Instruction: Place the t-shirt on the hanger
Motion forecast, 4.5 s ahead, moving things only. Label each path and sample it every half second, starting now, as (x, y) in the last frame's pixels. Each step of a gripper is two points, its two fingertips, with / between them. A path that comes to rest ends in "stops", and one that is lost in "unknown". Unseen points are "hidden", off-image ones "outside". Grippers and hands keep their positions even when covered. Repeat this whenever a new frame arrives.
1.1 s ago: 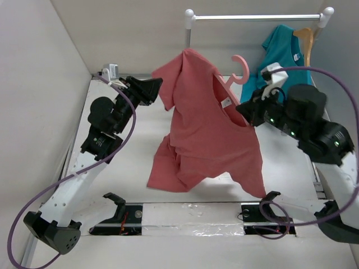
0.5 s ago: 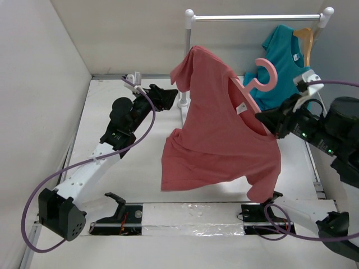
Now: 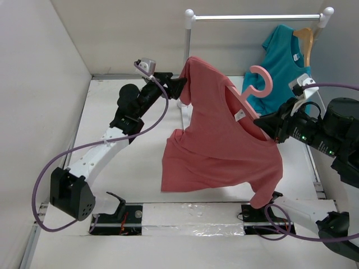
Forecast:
red t-shirt: (220, 138) (222, 139) (224, 138) (234, 121) (250, 95) (256, 90) (255, 88) (257, 89) (262, 91) (263, 91)
pink plastic hanger: (243, 102) (247, 104) (251, 98) (264, 70) (286, 40) (295, 36) (295, 36) (294, 38) (296, 39) (296, 40)
robot's left gripper: (174, 74)/(185, 78) (171, 70)/(171, 70) (168, 89)/(175, 89) (170, 119)/(171, 119) (172, 129)/(173, 130) (172, 129)/(173, 129) (173, 130)/(174, 131) (173, 131)/(175, 131) (170, 130)/(178, 132) (169, 128)/(176, 130)
robot's right gripper: (255, 117)/(256, 117) (261, 121)/(261, 121) (256, 117)/(256, 116) (268, 83)/(268, 83) (290, 52)/(290, 52) (295, 48)/(296, 48) (291, 47)/(291, 47) (287, 51)/(294, 54) (288, 39)/(311, 46) (273, 107)/(296, 95)

